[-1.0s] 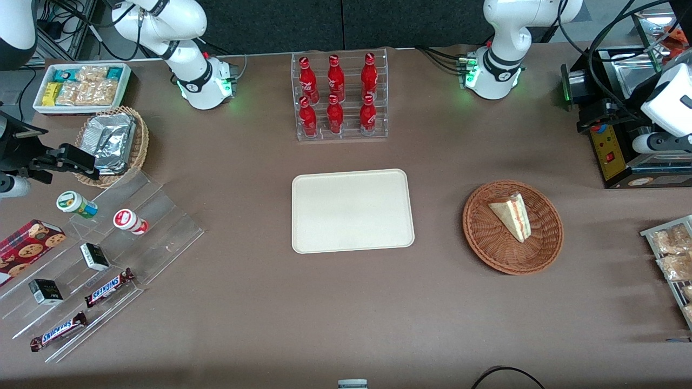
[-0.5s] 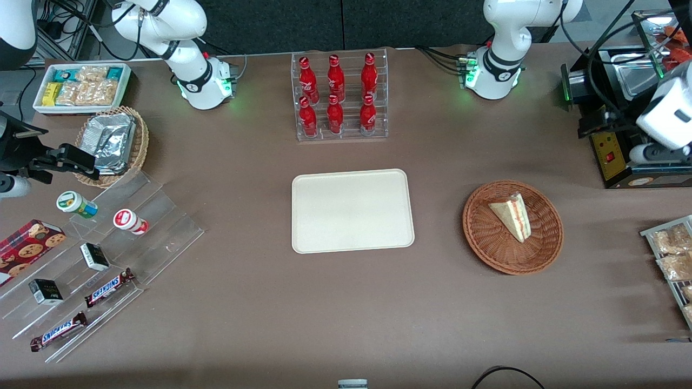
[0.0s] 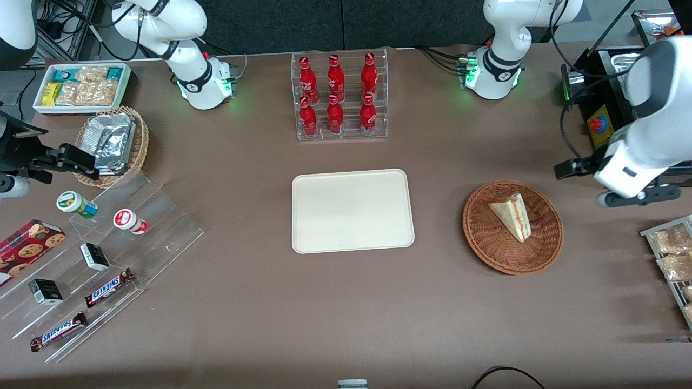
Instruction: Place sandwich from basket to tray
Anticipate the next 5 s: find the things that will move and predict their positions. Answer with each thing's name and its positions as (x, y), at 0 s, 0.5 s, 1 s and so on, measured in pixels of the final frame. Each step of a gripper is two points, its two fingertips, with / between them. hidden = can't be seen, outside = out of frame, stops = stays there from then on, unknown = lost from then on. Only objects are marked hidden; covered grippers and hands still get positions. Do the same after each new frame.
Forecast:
triangular wrapped sandwich: (512, 216) (512, 216) (512, 216) (512, 216) (512, 216) (513, 216) (512, 217) (461, 218) (410, 218) (370, 217) (358, 212)
right gripper: (597, 201)/(611, 205) (558, 212)/(571, 215) (540, 214)/(553, 217) (527, 220)/(541, 219) (515, 221)/(529, 219) (515, 220)/(526, 216) (512, 222)/(523, 219) (458, 223)/(471, 221) (404, 224)/(418, 223) (362, 223)/(377, 223) (351, 218)/(366, 218)

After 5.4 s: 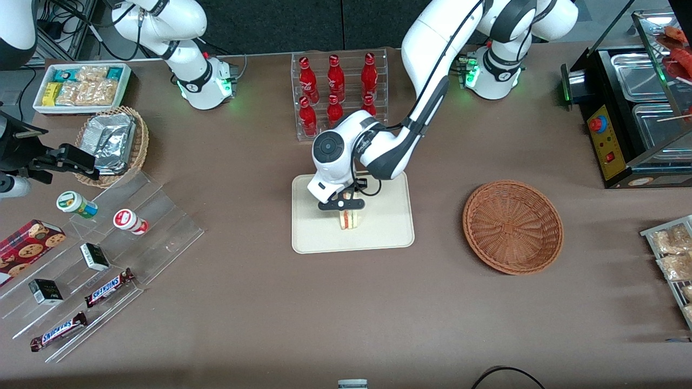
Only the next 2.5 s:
right gripper: (341, 214)/(356, 214) (340, 215)/(357, 215) (380, 214)/(398, 215) (451, 211)/(468, 213) (522, 209)/(538, 211) (596, 165)/(612, 167)

